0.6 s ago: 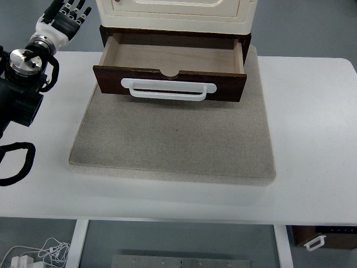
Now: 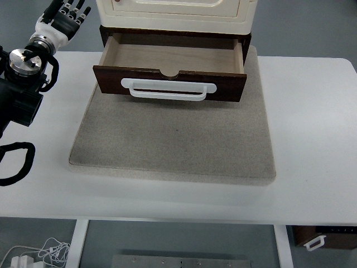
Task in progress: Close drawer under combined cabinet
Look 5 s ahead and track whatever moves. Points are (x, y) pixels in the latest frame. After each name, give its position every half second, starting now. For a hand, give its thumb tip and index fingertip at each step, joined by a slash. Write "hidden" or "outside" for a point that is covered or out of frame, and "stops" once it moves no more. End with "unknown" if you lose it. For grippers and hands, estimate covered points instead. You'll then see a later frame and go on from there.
black and white robot hand: (59, 1)/(72, 0) outside outside outside outside outside outside outside (181, 177)/(218, 145) (152, 166)/(188, 142) (152, 155)/(186, 132)

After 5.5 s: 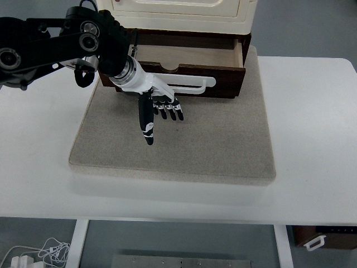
dark wooden drawer with white handle: (171, 66) (173, 62) (174, 60) (174, 57) (175, 55) stops
black and white robot hand: (150, 144)/(182, 120) (154, 132)/(182, 107) (152, 121)/(177, 95) (148, 111)/(170, 86) (145, 105)/(165, 80) (147, 101)/(168, 74) (171, 89)/(195, 56) (210, 69)/(239, 28) outside outside outside

